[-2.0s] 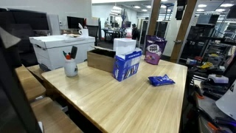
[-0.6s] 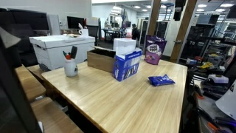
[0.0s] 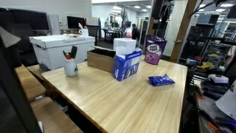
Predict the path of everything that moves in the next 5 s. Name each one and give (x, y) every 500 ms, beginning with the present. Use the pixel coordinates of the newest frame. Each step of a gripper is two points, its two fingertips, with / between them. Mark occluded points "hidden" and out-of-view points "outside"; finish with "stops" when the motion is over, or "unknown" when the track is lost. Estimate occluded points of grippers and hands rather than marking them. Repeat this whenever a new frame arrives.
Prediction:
gripper: (161, 29)/(155, 30) (157, 34)/(147, 38) (154, 36)/(143, 40) (148, 36)/(137, 40) (141, 38)/(131, 42) (136, 39)/(127, 43) (132, 41)/(122, 44) (128, 42)/(118, 45) (128, 42)/(118, 45) (128, 42)/(118, 44) (130, 42)/(119, 45)

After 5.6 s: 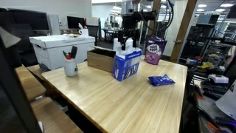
gripper: (134, 48)/(124, 50) (137, 51)/(127, 54) (140, 51)/(129, 55) (139, 49)/(127, 51) (136, 48)/(124, 50) (137, 50)/(125, 52) (137, 52)/(126, 55) (135, 52)/(124, 54) (133, 47)/(121, 49) (134, 48)/(122, 50) (134, 52)/(123, 54)

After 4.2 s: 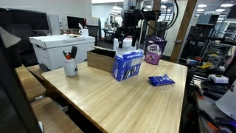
gripper: (133, 46)/(121, 48) (134, 50)/(123, 52) (135, 53)/(123, 55) (135, 56)/(124, 59) (135, 57)/(125, 60) (135, 57)/(124, 61) (135, 57)/(124, 60) (133, 55)/(122, 58) (131, 54)/(120, 57) (132, 57)/(121, 60) (134, 58)/(123, 62)

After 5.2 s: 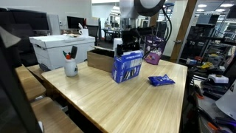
blue Oreo box: (127, 67) (126, 68) (125, 69) (126, 69) (126, 69) (125, 69) (125, 69) (123, 69) (122, 70) stops
gripper: (134, 59)/(123, 63) (135, 62)/(125, 66) (136, 65)/(125, 70) (137, 64)/(125, 69) (137, 63)/(126, 68) (137, 63)/(125, 68) (135, 62)/(122, 66) (133, 62)/(120, 66) (130, 63)/(117, 66) (130, 69)/(117, 72) (131, 73)/(118, 78)

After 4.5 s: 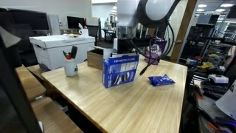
blue Oreo box: (120, 70) (120, 71) (121, 71) (122, 72) (123, 73) (123, 61) (121, 52) (128, 43) (133, 41) (137, 40) (145, 45)
gripper: (130, 69)/(117, 73) (131, 74)/(118, 78) (130, 75)/(119, 78) (128, 76)/(121, 78) (127, 74)/(124, 75) (128, 62)/(125, 63) (128, 56)/(125, 56) (134, 49)/(132, 48) (137, 44)/(135, 45) (139, 41)/(137, 42) (148, 42)/(146, 44)

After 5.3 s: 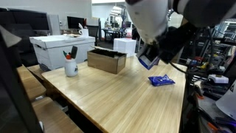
blue Oreo box: (152, 52) hidden (156, 65) (149, 51) (143, 41) (146, 39) (147, 42) (148, 45) (150, 49) (151, 56) (152, 59)
gripper: (159, 49)/(157, 51) (179, 66)/(176, 69) (169, 67)/(167, 70) (154, 44)/(152, 46) (146, 41)/(144, 43) (149, 38)/(148, 40) (150, 41)/(149, 42) (151, 44)/(150, 45) (152, 47)/(151, 49) (155, 56)/(153, 58) (155, 59)/(153, 61)

